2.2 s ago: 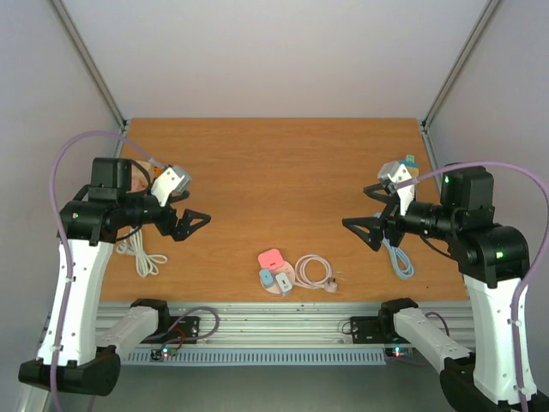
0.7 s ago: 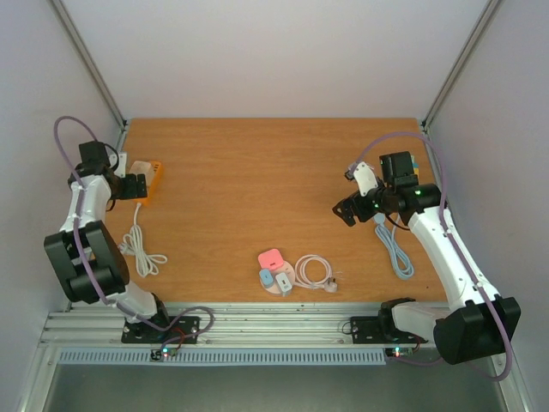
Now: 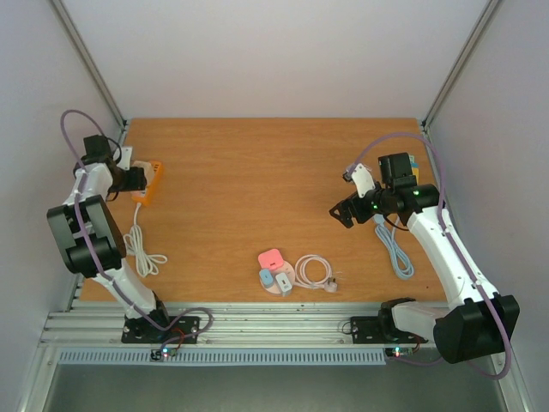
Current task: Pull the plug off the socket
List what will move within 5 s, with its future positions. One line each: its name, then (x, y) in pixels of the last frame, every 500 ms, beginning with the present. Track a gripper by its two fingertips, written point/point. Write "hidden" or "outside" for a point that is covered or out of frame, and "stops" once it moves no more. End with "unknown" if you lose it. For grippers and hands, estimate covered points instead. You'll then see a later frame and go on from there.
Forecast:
orange power strip: (148, 182) (148, 182) (148, 182) (158, 182) (199, 186) (247, 208) (266, 218) stops
small pink plug: hidden hidden hidden hidden hidden (232, 203) (250, 211) (254, 214) stops
beige cube adapter: (142, 173) (142, 173) (143, 172) (153, 172) (195, 176) (246, 199) (266, 209) (271, 212) stops
bundled white power cord: (140, 249) (140, 249) (140, 249) (142, 248) (151, 243) (172, 237) (184, 236) stops
robot's left gripper: (127, 182)/(147, 181) (128, 182)/(144, 182) (131, 187)/(142, 187) (136, 186)/(144, 187) (181, 185)/(186, 189) (231, 199)/(233, 206) (253, 208)/(254, 216) (254, 209)/(254, 218) (251, 214)/(253, 230) (251, 207)/(254, 234) (246, 203)/(250, 230)
robot's right gripper: (334, 217)/(350, 190) (332, 218)/(348, 191) (332, 218)/(347, 192) (332, 219)/(347, 192) (329, 221)/(341, 193) (320, 230)/(323, 197) (310, 230)/(306, 198) (301, 228)/(295, 199) (293, 230)/(285, 205) (290, 226)/(284, 208) (289, 229)/(284, 216)

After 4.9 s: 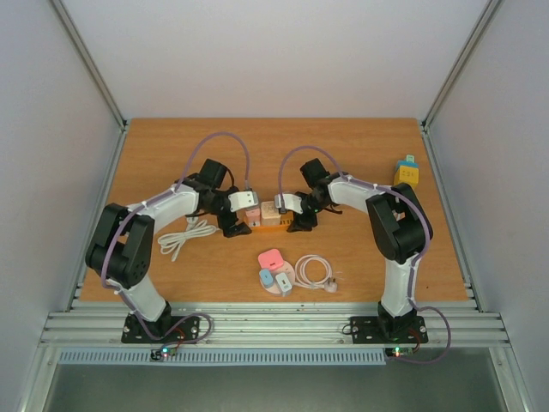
orange power strip: (269, 221) (268, 217) (265, 209) (264, 210) (265, 209) (267, 199) (268, 192) (269, 191) (269, 191) (270, 192) (288, 195)
small pink plug: (253, 215) (251, 211) (249, 197) (249, 199) (250, 199) (249, 189) (248, 184) (249, 183) (249, 183) (250, 186) (265, 191)
beige cube adapter: (270, 213) (269, 210) (269, 198) (269, 200) (269, 199) (269, 187) (269, 180) (269, 179) (269, 179) (269, 181) (284, 187)
bundled white power cord: (186, 236) (186, 235) (187, 231) (190, 232) (192, 233) (199, 232) (205, 231) (208, 230) (208, 230) (205, 233) (216, 237)
robot's left gripper: (248, 205)/(252, 232) (241, 204)/(245, 232) (243, 197)/(246, 226) (245, 202)/(247, 221) (246, 204)/(247, 218) (247, 196)/(250, 211) (248, 190)/(252, 205) (249, 188)/(253, 203) (250, 188)/(253, 203) (248, 178)/(255, 209) (247, 178)/(253, 209)
robot's right gripper: (291, 231)/(283, 213) (289, 227)/(284, 213) (285, 217)/(280, 202) (285, 220)/(280, 204) (285, 222)/(280, 204) (291, 217)/(287, 187) (292, 193)/(293, 183) (286, 189)/(286, 189) (283, 190)/(282, 191) (284, 190)/(283, 192) (300, 191)/(301, 191)

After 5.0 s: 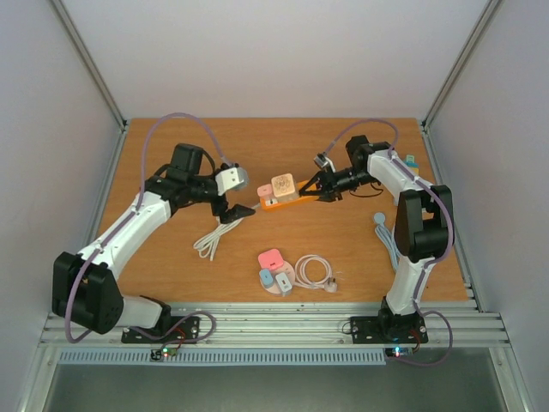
orange power strip: (288, 195) (292, 205) (293, 207) stops
small pink plug: (265, 191) (269, 203) stops
beige cube adapter: (284, 187) (288, 198) stops
robot's left gripper: (249, 179)/(254, 211) (264, 189)/(267, 219) (272, 197)/(275, 217) (273, 199)/(276, 213) (276, 202)/(278, 210) stops
robot's right gripper: (301, 194)/(302, 194) (307, 204)/(308, 203) (307, 205)/(309, 204) stops

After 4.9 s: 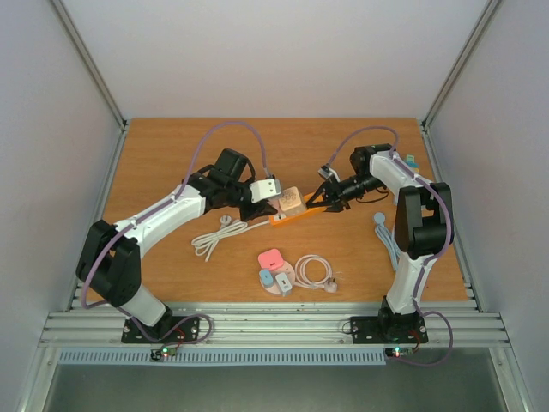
small pink plug: (272, 204) (272, 204) (270, 203) (263, 198) (250, 184) (211, 183) (171, 182) (153, 182) hidden hidden hidden
robot's left gripper: (277, 203)/(278, 211) (275, 202)/(277, 210) (274, 200)/(275, 208) (270, 202)/(271, 210) (251, 182)/(254, 189) (197, 168)/(204, 171) (162, 179)/(169, 179) (133, 181)/(141, 180) (118, 185)/(126, 187) (115, 186)/(127, 189) (116, 186)/(138, 191)

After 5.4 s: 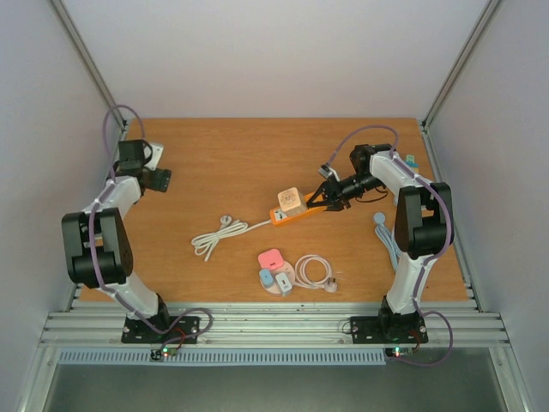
robot's left gripper: (134, 167)/(163, 177) (205, 158)/(226, 180) (259, 180)/(269, 211) (286, 184)/(292, 216) (291, 192)/(295, 216) (291, 194)/(295, 213) stops

